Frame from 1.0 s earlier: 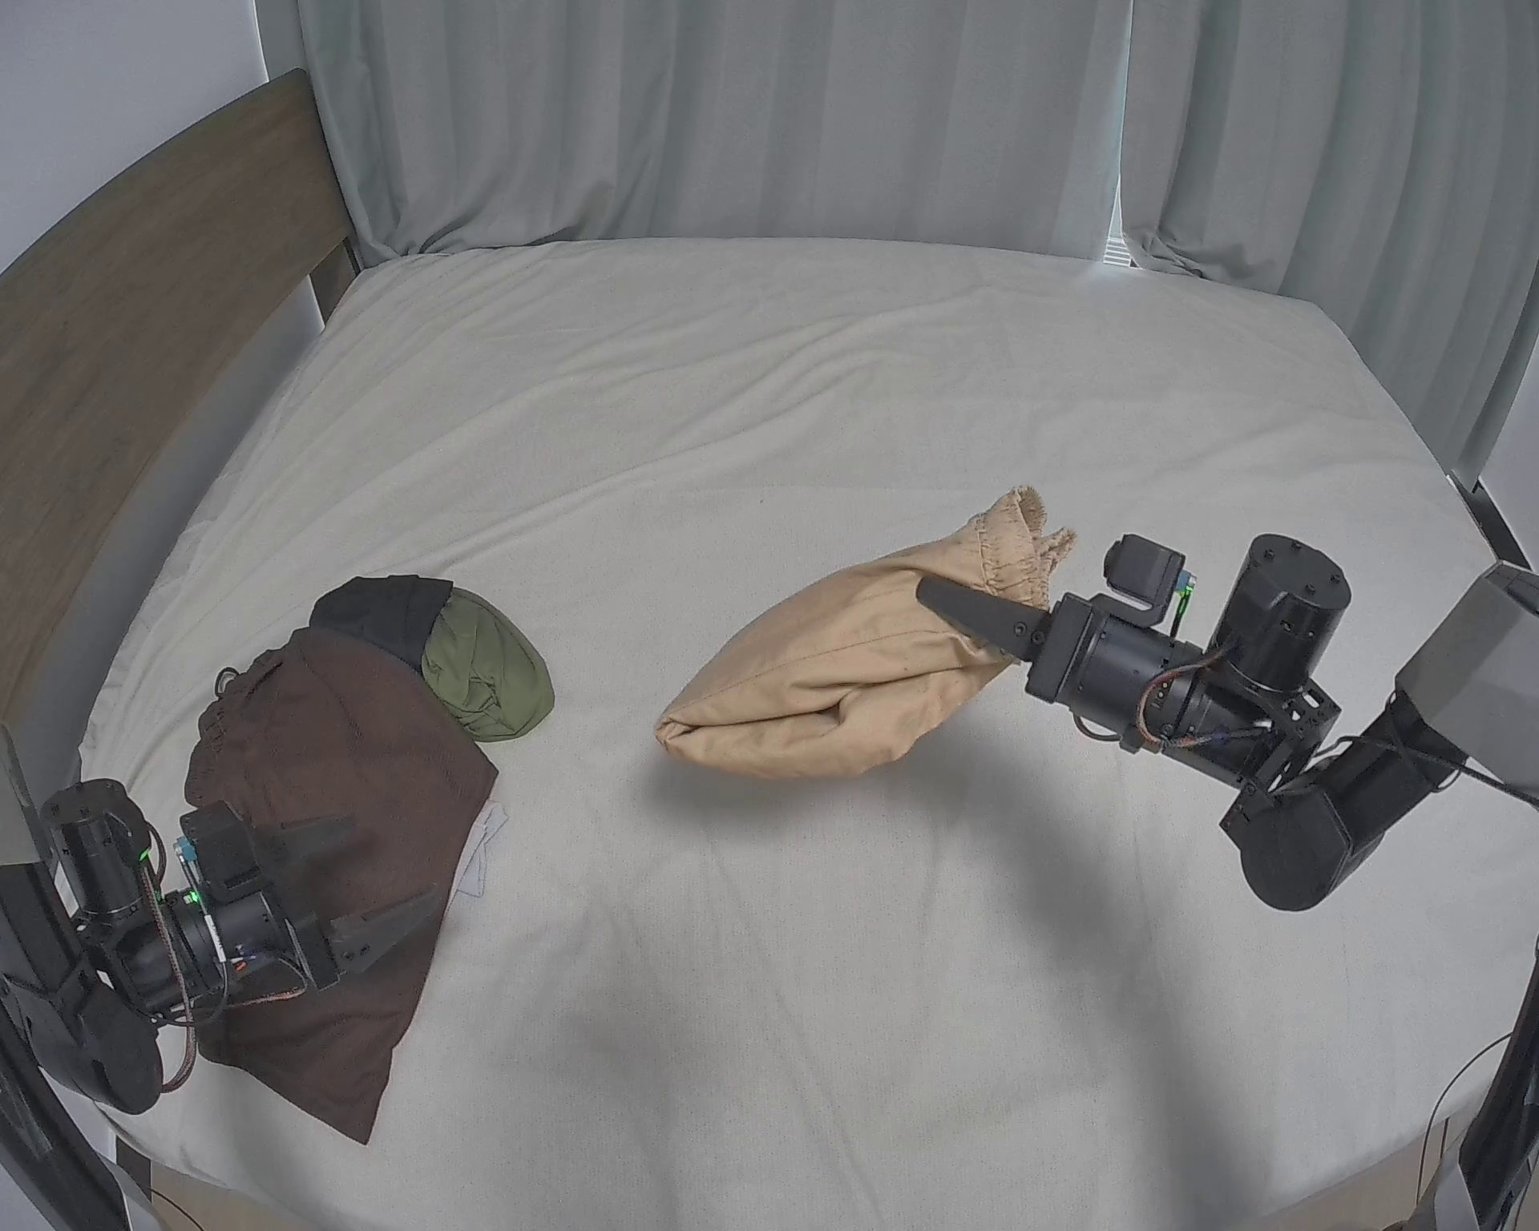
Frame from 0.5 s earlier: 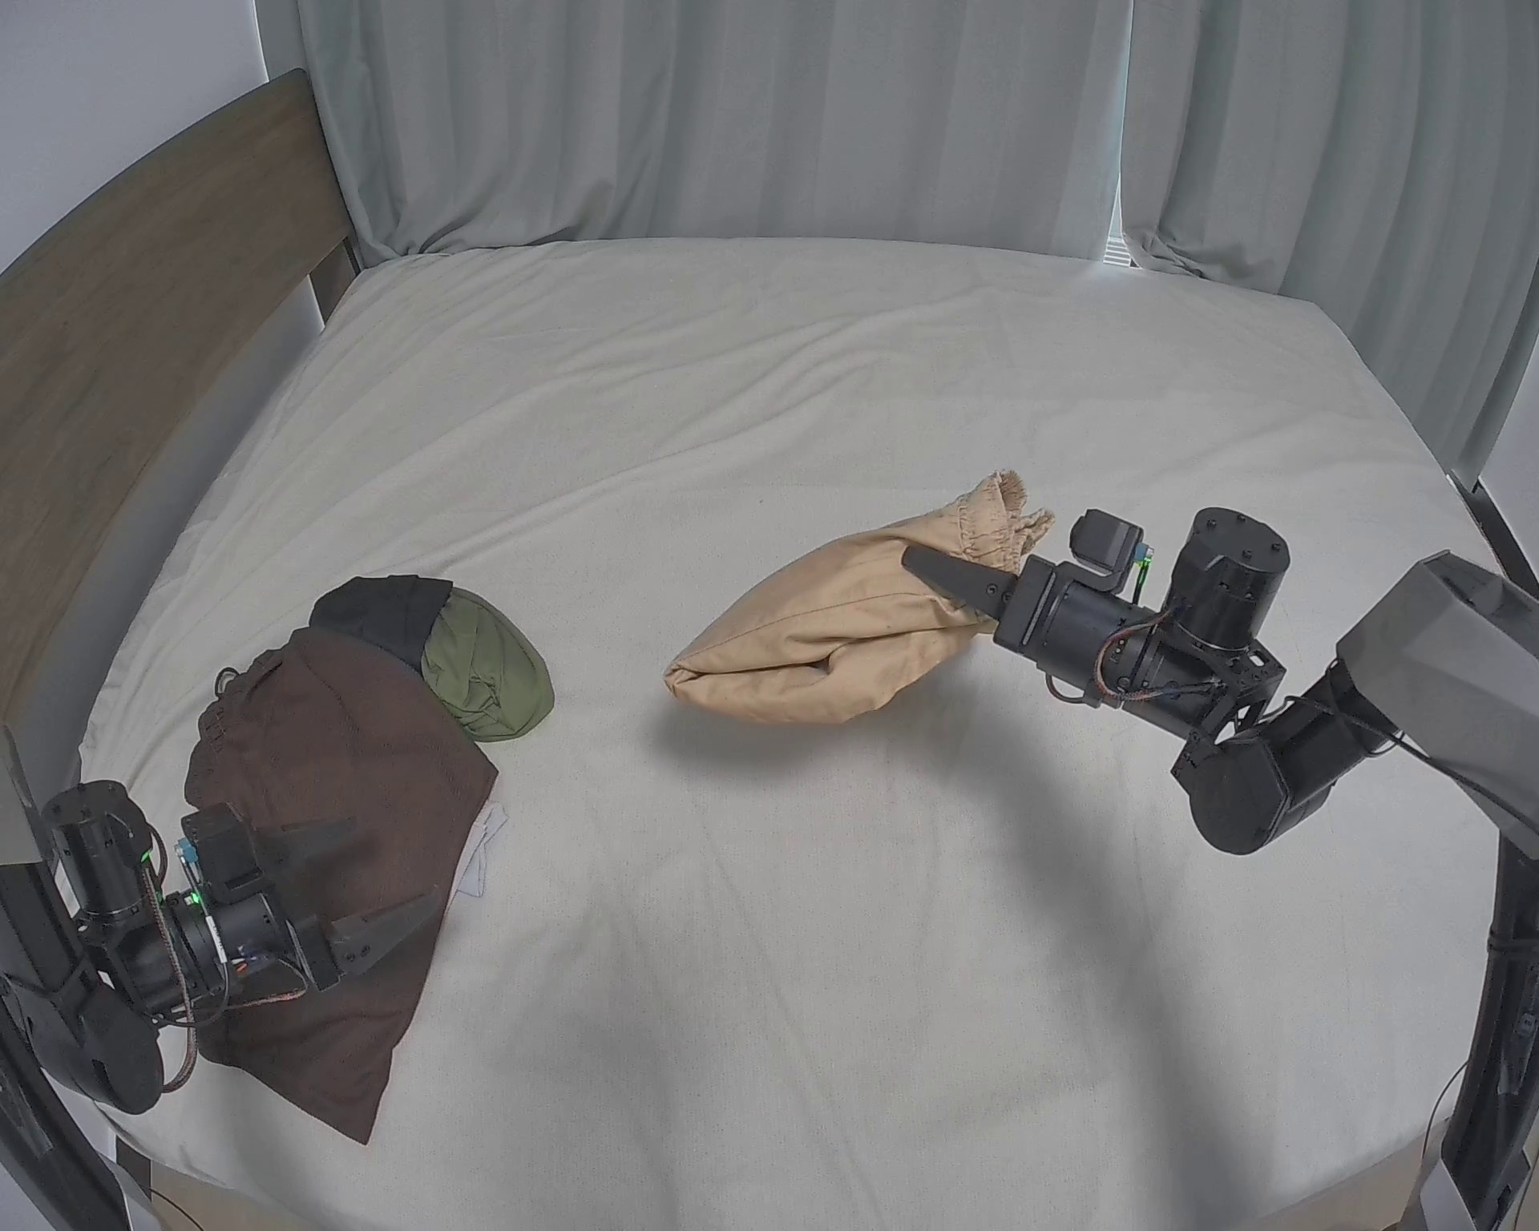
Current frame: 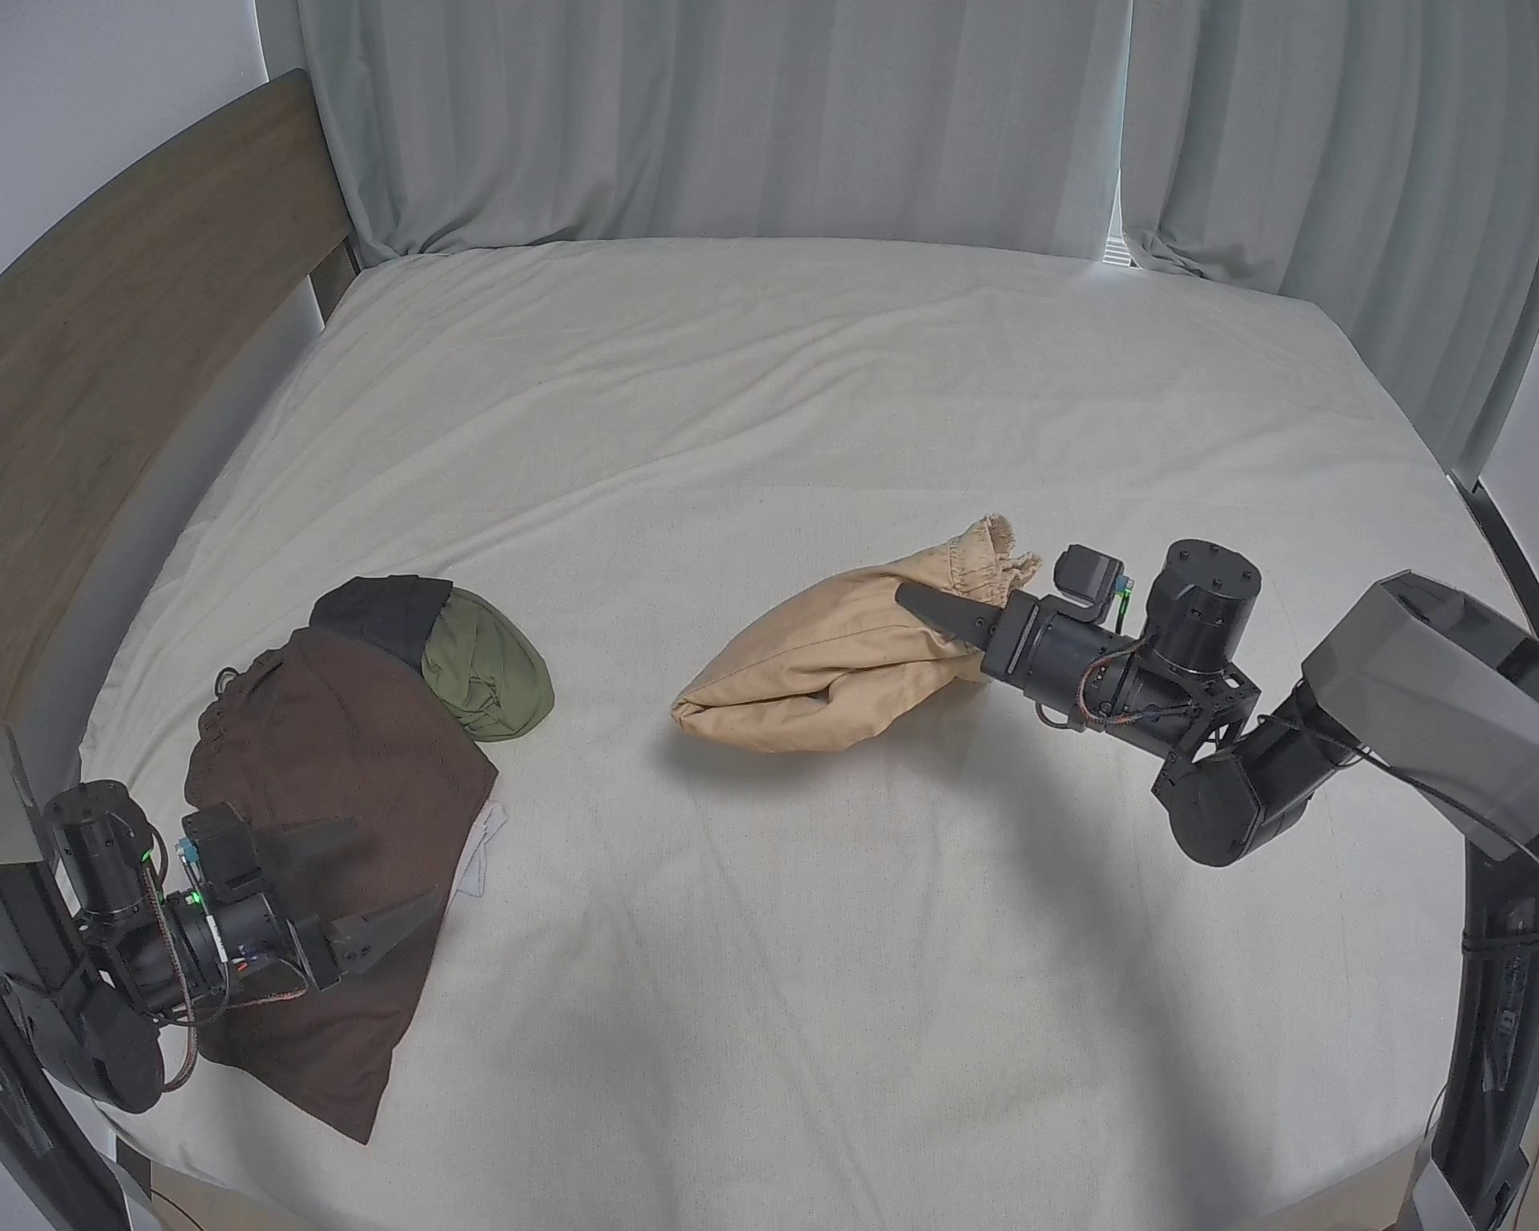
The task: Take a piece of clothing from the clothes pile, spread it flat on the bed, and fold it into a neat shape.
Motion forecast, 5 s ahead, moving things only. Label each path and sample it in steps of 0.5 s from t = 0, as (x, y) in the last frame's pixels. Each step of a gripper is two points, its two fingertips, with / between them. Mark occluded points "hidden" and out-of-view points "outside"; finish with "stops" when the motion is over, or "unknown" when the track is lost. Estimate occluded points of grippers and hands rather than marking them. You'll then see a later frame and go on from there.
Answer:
tan shorts: (854, 649) (856, 600) (858, 551) (853, 591) (846, 654) (850, 663) (853, 671) (856, 678) stops
robot's right gripper: (903, 588)/(911, 592) (903, 519)/(910, 526) (903, 471)/(910, 478) (905, 590)/(912, 597) (905, 665)/(911, 670) (903, 688)/(912, 695) (872, 756)/(919, 773) (797, 806)/(851, 809) (831, 654)/(874, 673) (877, 696)/(918, 715) (882, 709)/(924, 728)

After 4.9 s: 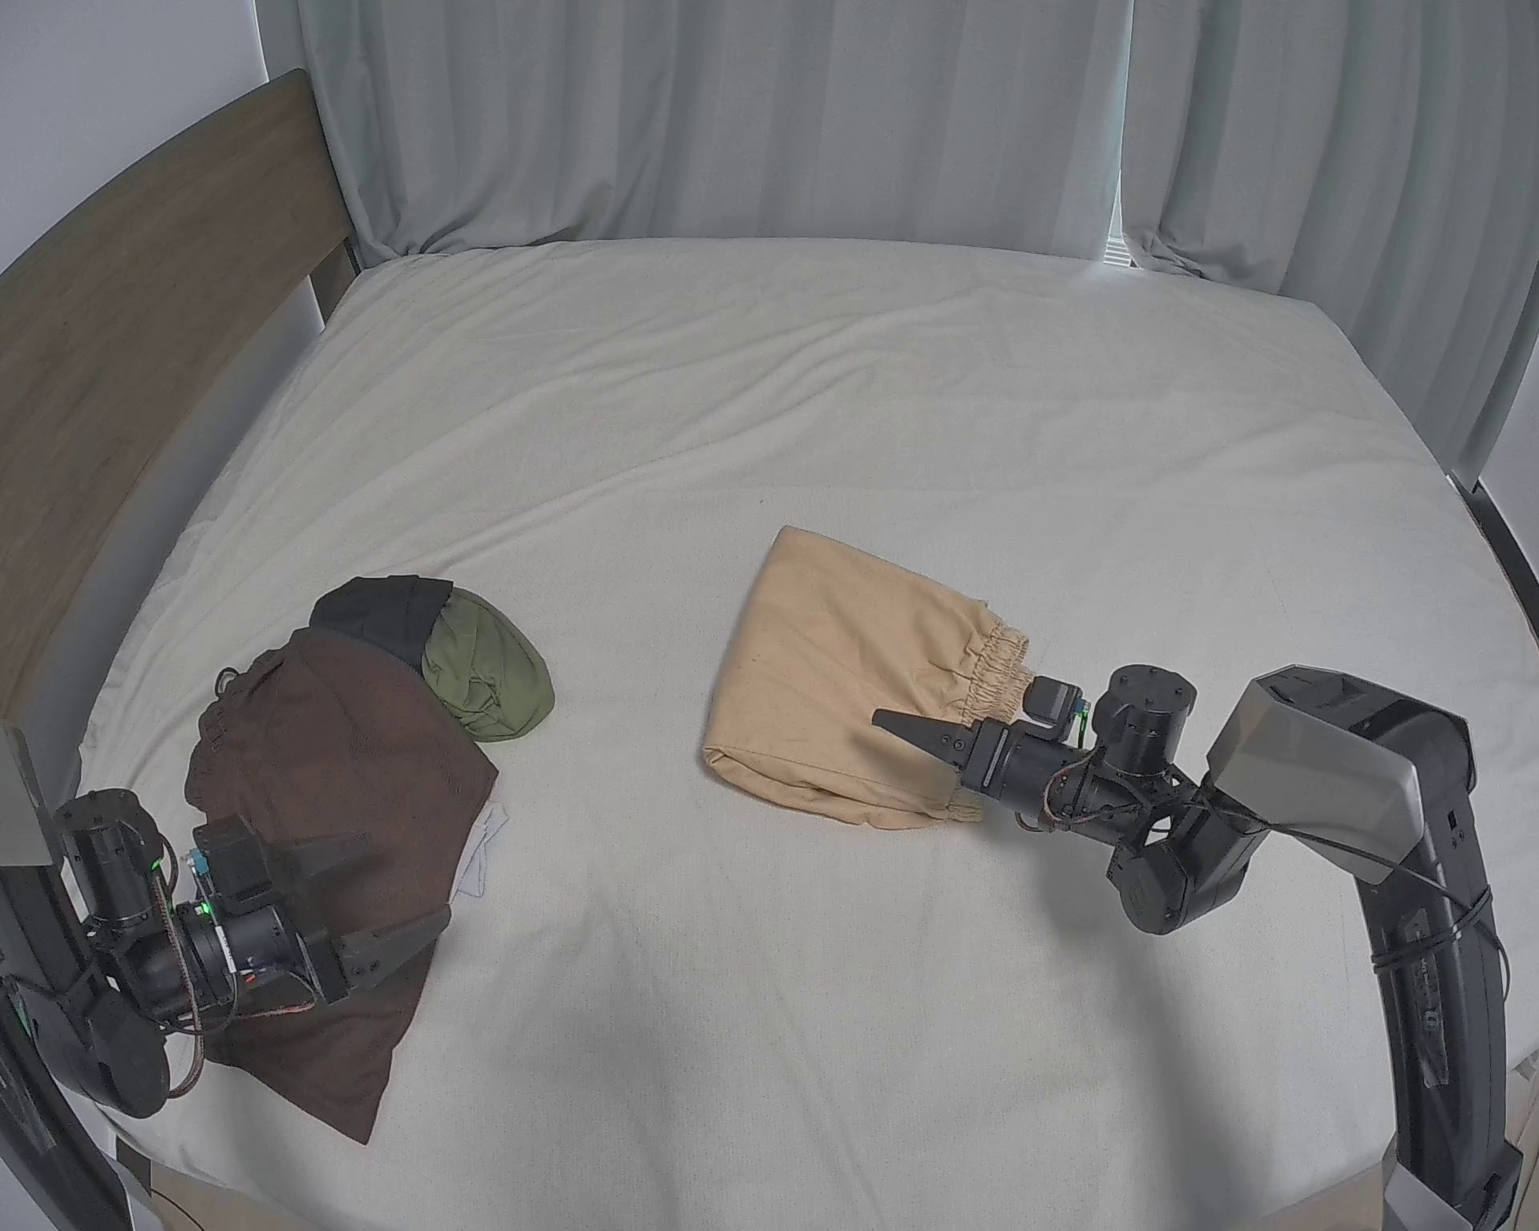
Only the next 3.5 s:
robot's left gripper: (371, 840)/(445, 912) (401, 835)/(475, 921) (489, 857)/(561, 1004) (458, 914)/(528, 1123) (280, 1038)/(366, 1229) (161, 1059)/outside (75, 1022)/(181, 1095) (66, 1031)/(175, 1089)
robot's right gripper: (881, 715)/(922, 734) (909, 695)/(961, 685) (1162, 692)/(1228, 636) (1357, 733)/(1418, 645) (1449, 980)/(1509, 835) (1444, 1043)/(1534, 948) (1463, 1018)/outside (1445, 1035)/(1526, 979)

